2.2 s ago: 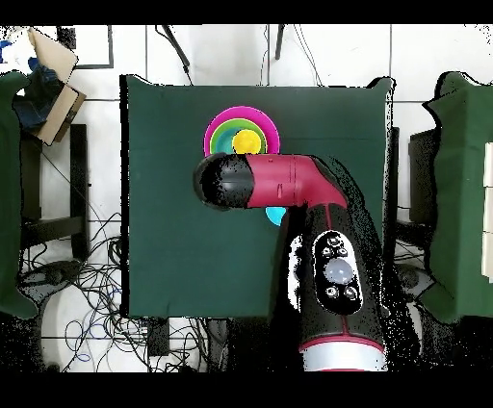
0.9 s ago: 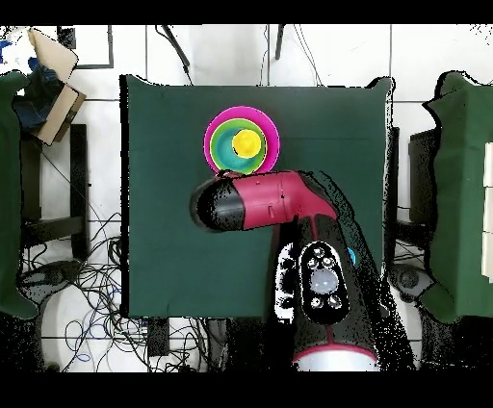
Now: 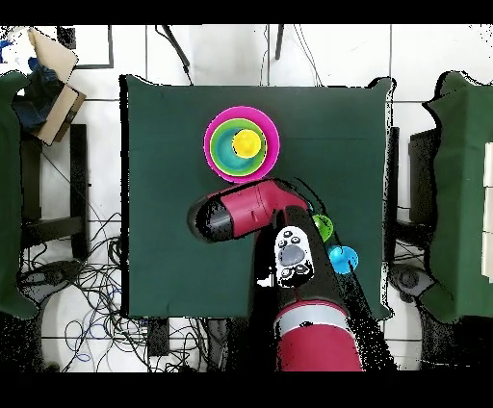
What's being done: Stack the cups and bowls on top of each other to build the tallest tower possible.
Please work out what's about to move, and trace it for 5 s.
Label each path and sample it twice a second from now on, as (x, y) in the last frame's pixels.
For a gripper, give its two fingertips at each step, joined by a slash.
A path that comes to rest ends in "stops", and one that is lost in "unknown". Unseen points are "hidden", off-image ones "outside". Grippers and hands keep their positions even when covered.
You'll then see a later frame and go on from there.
large blue cup: (295, 208) hidden hidden (297, 209) (299, 210) (303, 210) hidden (300, 210) (293, 214) (284, 220) (289, 224)
gripper: (238, 197)/(253, 199) (247, 197)/(262, 199) (250, 198)/(264, 199) (255, 204)/(268, 205) (258, 204)/(272, 204) (257, 195)/(271, 195) (263, 191)/(278, 193) (263, 195)/(278, 197) (260, 213)/(274, 214) (269, 229)/(282, 229) (276, 233)/(289, 233)

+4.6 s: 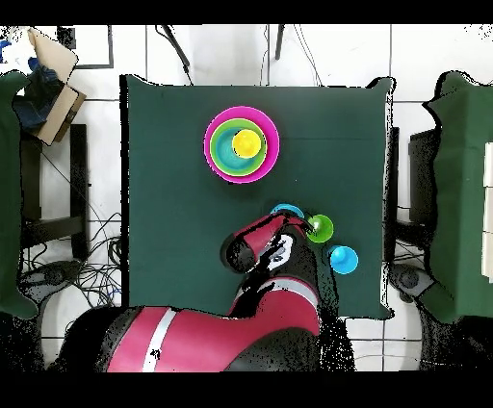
large blue cup: (287, 222) (289, 224) (287, 210) (282, 201) (276, 205) (268, 212) hidden hidden (267, 222) (255, 203) (244, 170)
gripper: (272, 230)/(285, 231) (277, 232)/(290, 232) (275, 217)/(289, 218) (264, 205)/(278, 206) (255, 207)/(268, 208) (250, 213)/(263, 213) (259, 210)/(261, 211) (257, 205)/(257, 205) (250, 213)/(250, 213) (240, 198)/(240, 198) (227, 163)/(227, 163)

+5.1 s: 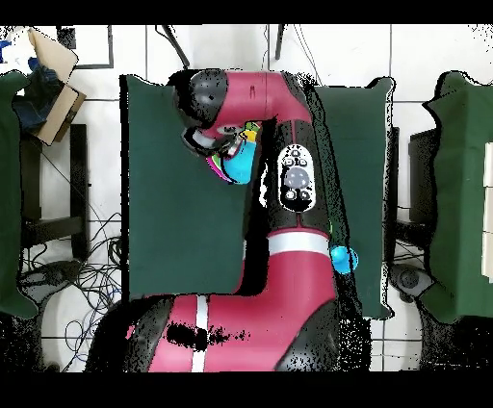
large blue cup: (243, 162) (243, 150) (242, 154) (244, 156) (244, 155) (244, 153) (244, 149) (246, 145) (248, 138) stops
gripper: (225, 154)/(225, 154) (223, 139)/(223, 139) (225, 141)/(225, 141) (227, 143)/(227, 143) (228, 143)/(228, 143) (228, 140)/(228, 140) (229, 135)/(229, 135) (230, 129)/(230, 129) (231, 124)/(231, 124) (232, 126)/(232, 126) (232, 128)/(232, 128)

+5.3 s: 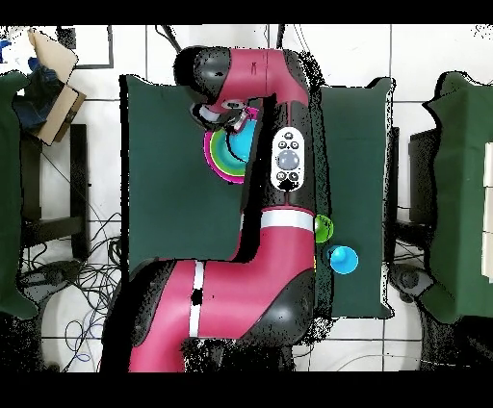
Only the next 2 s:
gripper: (233, 128)/(233, 128) (227, 125)/(240, 132) (226, 124)/(239, 131) (222, 123)/(235, 131) (219, 123)/(233, 132)

